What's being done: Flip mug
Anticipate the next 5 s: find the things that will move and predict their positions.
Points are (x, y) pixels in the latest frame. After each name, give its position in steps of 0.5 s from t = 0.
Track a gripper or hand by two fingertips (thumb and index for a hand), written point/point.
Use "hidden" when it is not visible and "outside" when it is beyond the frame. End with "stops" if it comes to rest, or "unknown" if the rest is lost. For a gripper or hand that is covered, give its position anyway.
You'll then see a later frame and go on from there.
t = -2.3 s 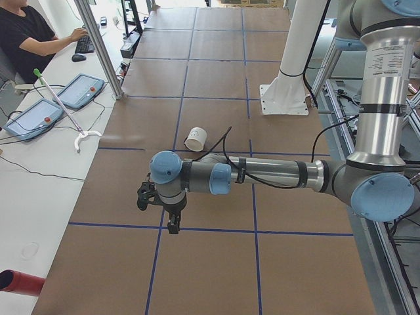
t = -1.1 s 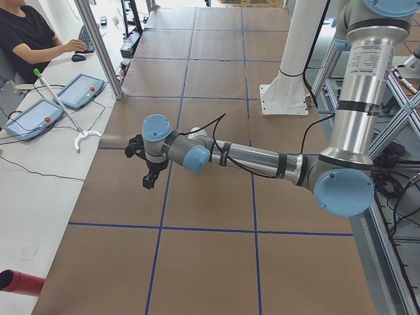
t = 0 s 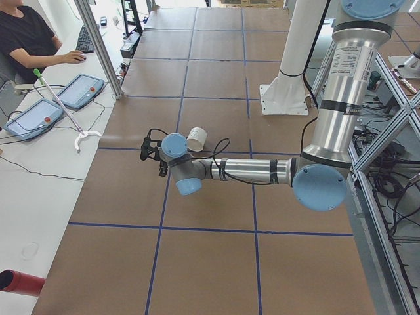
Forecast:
white mug with black handle: (196, 139) (196, 139) (196, 139) (196, 139) (196, 139) (196, 139) (196, 139) (196, 137) (196, 135) (198, 130) (198, 116)
person's hand: (80, 54)/(86, 56) (76, 50)/(81, 49) (57, 31)/(59, 27) (36, 9)/(36, 4) (43, 19)/(45, 16) outside outside outside outside outside outside
robot's left gripper: (162, 170)/(166, 151) (170, 161)/(170, 142) (179, 151)/(179, 133) (186, 146)/(187, 129) (190, 143)/(191, 126) (194, 142)/(194, 126) (194, 139)/(195, 127) (194, 136)/(195, 125) (196, 128)/(196, 125) (198, 120)/(198, 119) (196, 104)/(196, 103)

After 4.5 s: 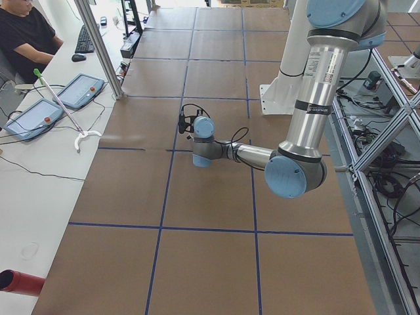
white mug with black handle: (198, 130) (198, 116) (198, 103) (199, 96) (202, 91) (204, 89) (206, 91) (207, 93) stops
robot's left gripper: (198, 120)/(198, 119) (196, 104)/(196, 103) (197, 91)/(196, 89) (197, 83)/(197, 82) (203, 82)/(203, 81) (204, 82)/(204, 82) (206, 86)/(206, 86) (208, 87)/(208, 86) (208, 88)/(210, 82) (201, 86)/(205, 77) (189, 91)/(196, 81)

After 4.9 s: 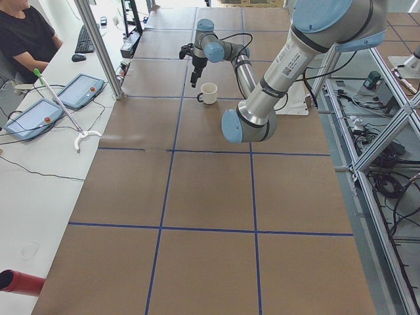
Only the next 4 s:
person's hand: outside outside outside outside (58, 46)/(62, 47) (72, 51)/(77, 52) (76, 52)/(82, 53) (73, 50)/(78, 51) (69, 48)/(74, 50)
robot's left gripper: (191, 89)/(197, 80) (174, 102)/(183, 92) (155, 127)/(168, 115) (151, 144)/(164, 130) (149, 171)/(161, 155) (151, 221)/(163, 200) (165, 240)/(173, 216) (171, 243)/(177, 219) (172, 243)/(177, 219)

